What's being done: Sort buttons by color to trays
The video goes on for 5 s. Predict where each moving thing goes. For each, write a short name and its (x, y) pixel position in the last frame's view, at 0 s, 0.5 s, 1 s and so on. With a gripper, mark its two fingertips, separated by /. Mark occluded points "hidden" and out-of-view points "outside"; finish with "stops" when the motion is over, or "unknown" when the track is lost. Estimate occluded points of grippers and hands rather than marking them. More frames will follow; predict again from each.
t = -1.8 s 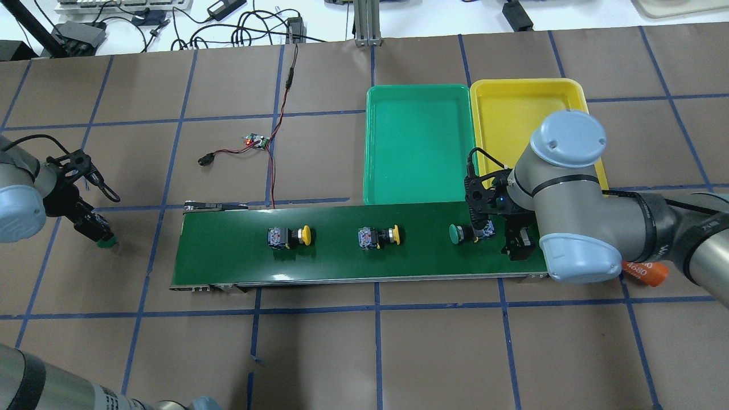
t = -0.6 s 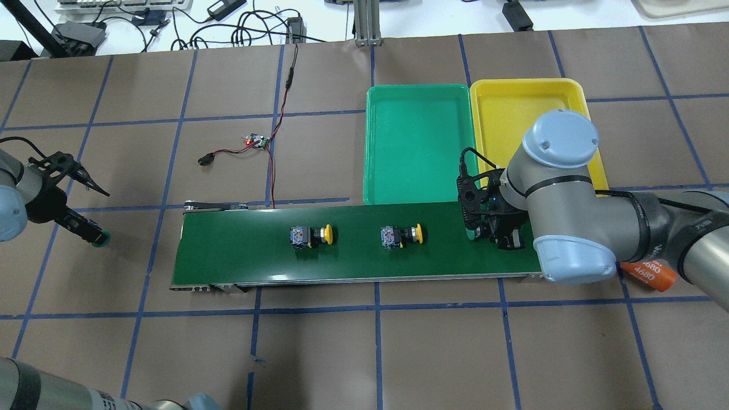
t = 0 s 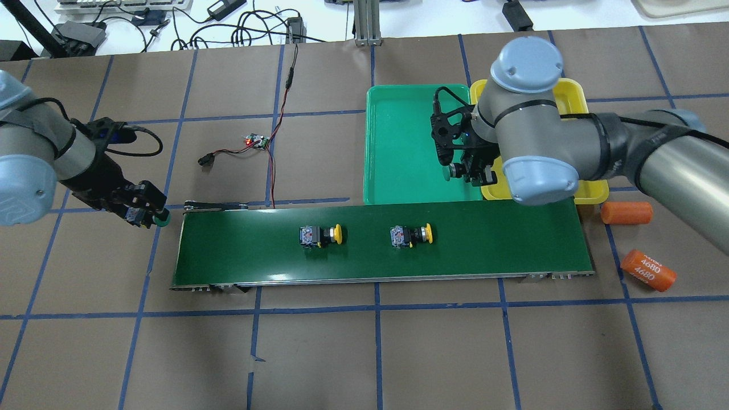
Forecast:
green push button: (465, 171) (443, 169) (437, 162) stops
green push button: (148, 215) (219, 234) (240, 239) (252, 240) (261, 240) (269, 240) (277, 240) (285, 240) (293, 239) (303, 239) (313, 238)
yellow push button: (411, 235) (419, 235) (427, 235) (435, 234) (444, 233) (452, 233) (460, 233) (469, 233) (478, 232) (488, 224) (501, 180)
yellow push button: (321, 236) (329, 235) (336, 235) (345, 235) (353, 235) (361, 233) (369, 233) (377, 233) (386, 233) (395, 232) (405, 232)
robot's left gripper: (132, 218)/(164, 218) (207, 237)/(243, 231) (220, 240)/(259, 232) (203, 202)/(249, 193) (179, 173)/(232, 164) (158, 155)/(216, 145) (142, 142)/(200, 133) stops
robot's right gripper: (471, 178)/(467, 160) (451, 158)/(447, 140) (458, 170)/(449, 133) (497, 201)/(488, 162) (518, 233)/(508, 193) (517, 245)/(508, 205) (512, 252)/(503, 211) (491, 256)/(485, 215) (475, 257)/(469, 215) (474, 244)/(471, 223) (485, 189)/(484, 171)

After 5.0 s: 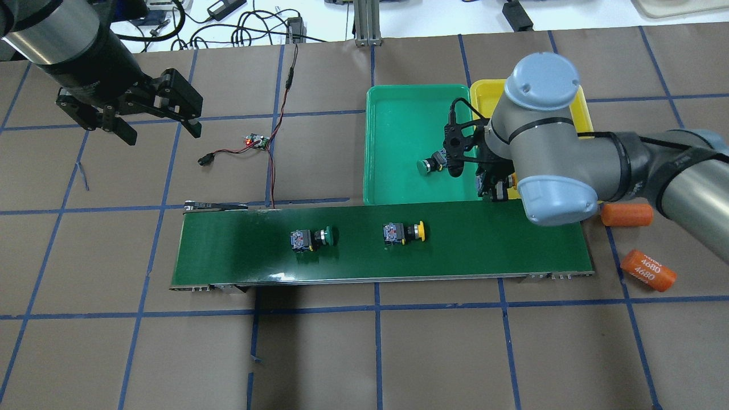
green push button: (312, 238) (321, 238) (332, 238) (341, 237) (349, 237) (359, 237) (368, 237) (377, 236) (384, 236) (393, 235) (402, 235)
yellow push button: (499, 182) (534, 142) (554, 156) (555, 157) hidden hidden hidden (555, 157) stops
yellow push button: (404, 232) (413, 232) (424, 231) (434, 231) (442, 230) (451, 230) (462, 230) (471, 230) (479, 229) (507, 196) (536, 164)
robot's right gripper: (484, 193)/(482, 175) (525, 145)/(523, 130) (555, 153)/(551, 133) (559, 168)/(551, 132) (543, 222)/(531, 183) (521, 246)/(510, 207) (491, 245)/(483, 204) (481, 247)/(473, 206) (479, 241)/(474, 217) (484, 216)/(481, 197) (531, 166)/(527, 149)

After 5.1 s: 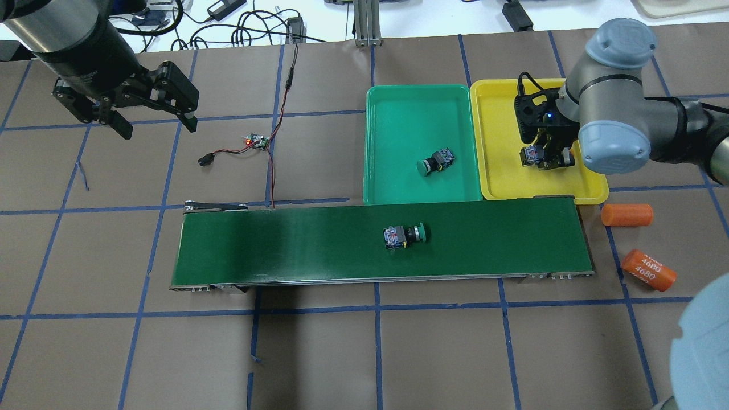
green push button: (404, 235) (413, 234) (422, 234) (431, 233) (438, 233) (446, 233) (454, 233) (460, 231) (463, 216) (454, 155) (454, 165)
yellow push button: (542, 156) (542, 170) (542, 183) hidden hidden hidden (542, 187) (542, 187) hidden (542, 187) (542, 187)
robot's right gripper: (542, 164)/(538, 147) (552, 170)/(545, 144) (532, 195)/(520, 157) (507, 237)/(496, 196) (488, 248)/(480, 207) (477, 250)/(470, 208) (469, 253)/(463, 212) (469, 248)/(464, 216) (469, 226)/(466, 208) (458, 162)/(456, 145) (456, 153)/(453, 132)

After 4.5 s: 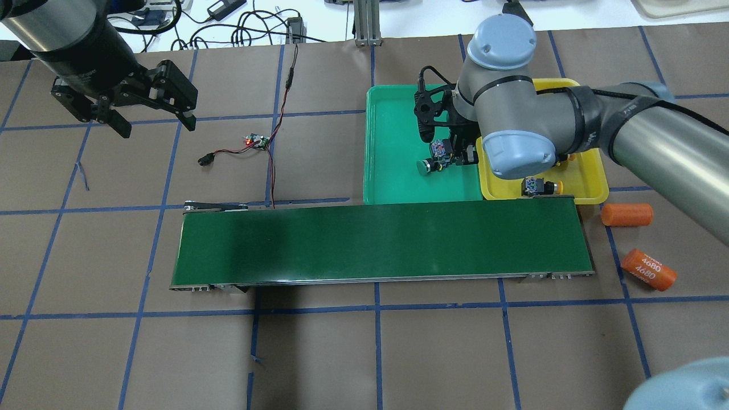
green push button: (453, 149) (454, 166) (454, 183) stops
robot's right gripper: (458, 159)/(455, 143) (457, 154)/(453, 131) (461, 153)/(455, 115) (481, 133)/(472, 90) (495, 141)/(488, 93) (481, 131)/(510, 89) (473, 118)/(535, 105) (479, 119)/(545, 114) (478, 149)/(542, 143) (478, 127)/(543, 122) (477, 114)/(541, 109)

